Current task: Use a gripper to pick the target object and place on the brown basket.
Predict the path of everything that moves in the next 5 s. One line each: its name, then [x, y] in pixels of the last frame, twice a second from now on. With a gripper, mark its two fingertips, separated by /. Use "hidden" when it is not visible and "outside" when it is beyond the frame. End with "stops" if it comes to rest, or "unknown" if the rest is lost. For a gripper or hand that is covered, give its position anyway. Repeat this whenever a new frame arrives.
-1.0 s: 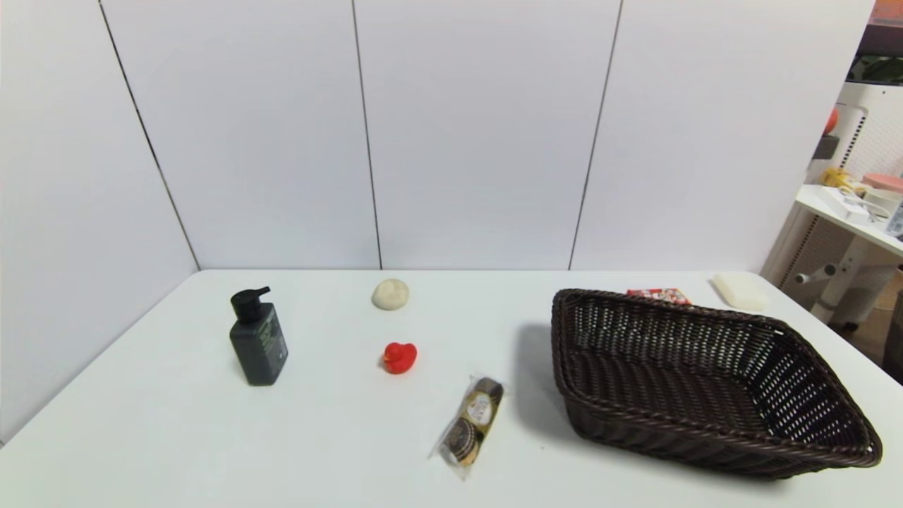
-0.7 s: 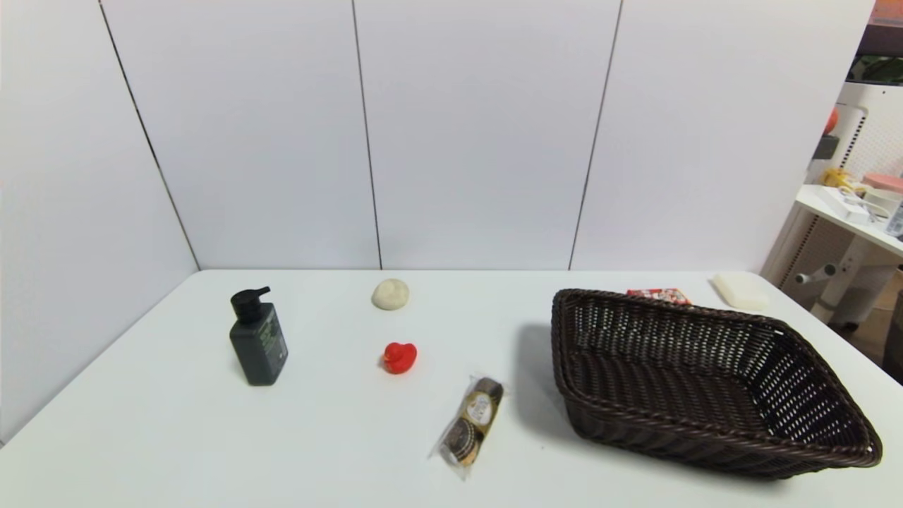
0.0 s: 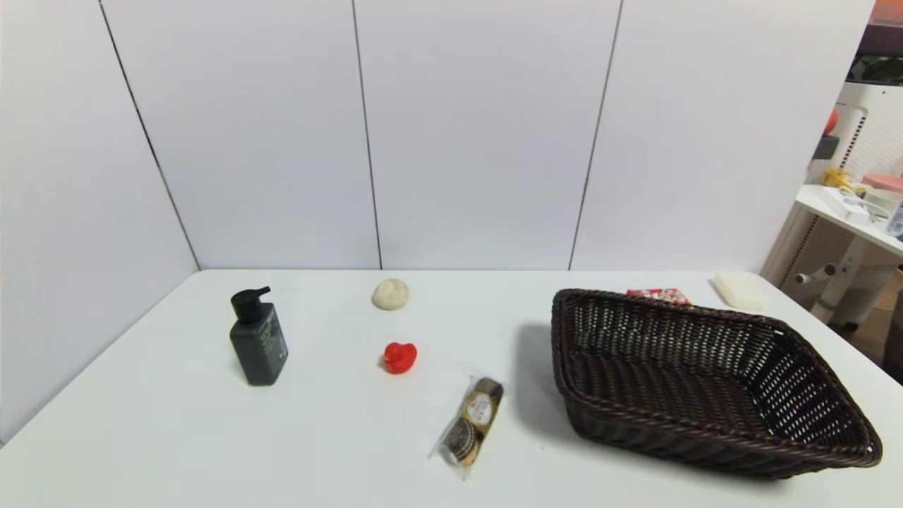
dark pump bottle: [258, 340] [258, 340] [258, 340] [258, 340] [258, 340] [258, 340] [258, 340] [259, 340] [281, 318] [356, 288] [472, 306]
robot's left gripper: outside [25, 373]/[117, 394] [166, 291]/[238, 302] [226, 321]/[286, 329] [235, 331]/[293, 336] [244, 318]/[300, 323] [248, 323]/[302, 326] [264, 325]/[285, 326] [274, 314]/[295, 316] [371, 234]/[393, 239] [550, 227]/[579, 239]

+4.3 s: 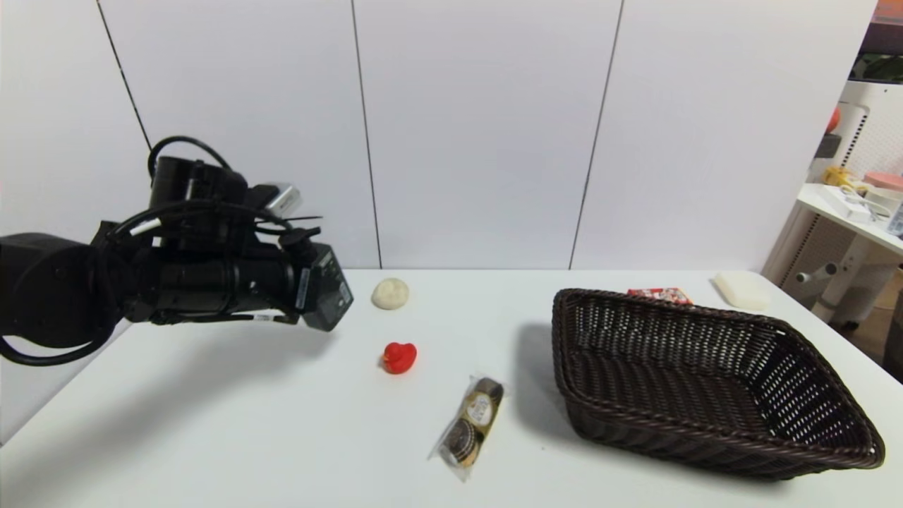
dark pump bottle: [317, 282] [433, 300] [549, 318] [642, 338] [645, 357] stops
robot's left gripper: [326, 266]/[346, 270] [492, 217]/[518, 226] [631, 262]/[663, 277] [649, 314]/[678, 331] [639, 322]/[685, 350] [625, 311]/[692, 353] [521, 307]/[606, 369] [282, 325]/[339, 376] [78, 434]/[164, 477] outside outside

